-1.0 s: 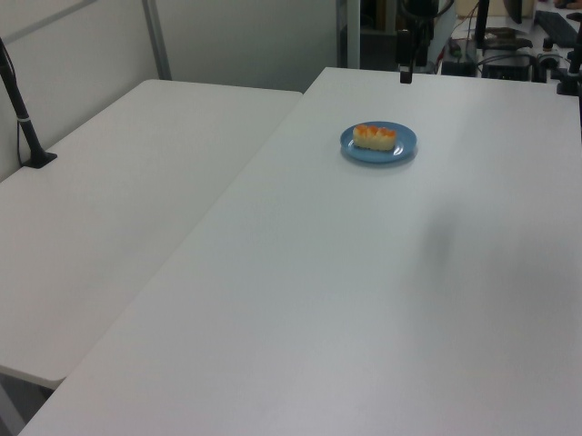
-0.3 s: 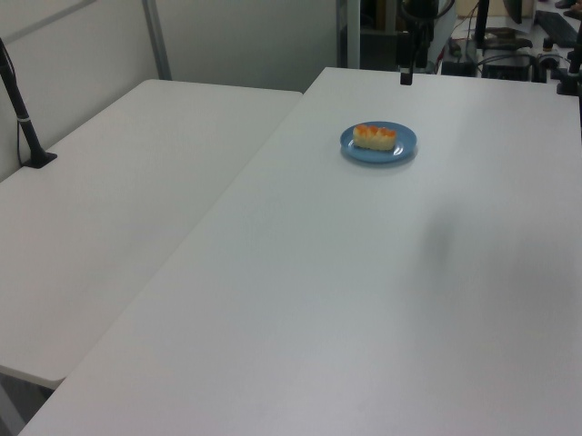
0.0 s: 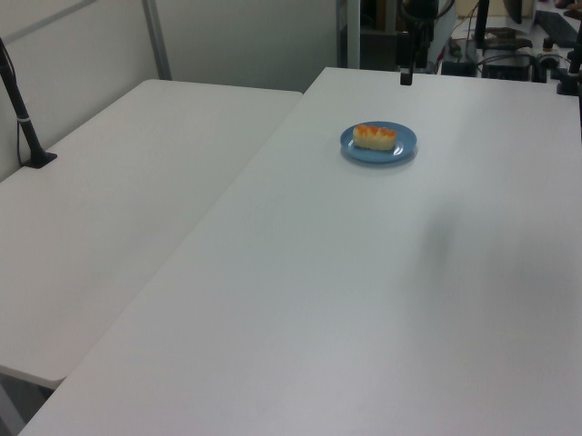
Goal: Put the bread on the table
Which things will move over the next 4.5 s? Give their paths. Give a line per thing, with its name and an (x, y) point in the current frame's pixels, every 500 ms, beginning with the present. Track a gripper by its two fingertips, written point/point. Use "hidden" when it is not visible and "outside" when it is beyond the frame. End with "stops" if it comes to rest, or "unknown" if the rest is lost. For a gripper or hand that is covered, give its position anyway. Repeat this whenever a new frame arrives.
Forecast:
bread with orange topping: (375, 138) (375, 138) (375, 138) (374, 138) (369, 133) (356, 116) (370, 191) (422, 258) (445, 304) (453, 311)
gripper: (421, 69)/(407, 85) (408, 75)/(394, 91) (388, 96)/(373, 114) (390, 121)/(376, 139) (378, 133)/(371, 143) (361, 117)/(354, 126) (377, 192)/(374, 204) (438, 261)/(439, 278) (453, 283)/(451, 318) (433, 241)/(425, 273)

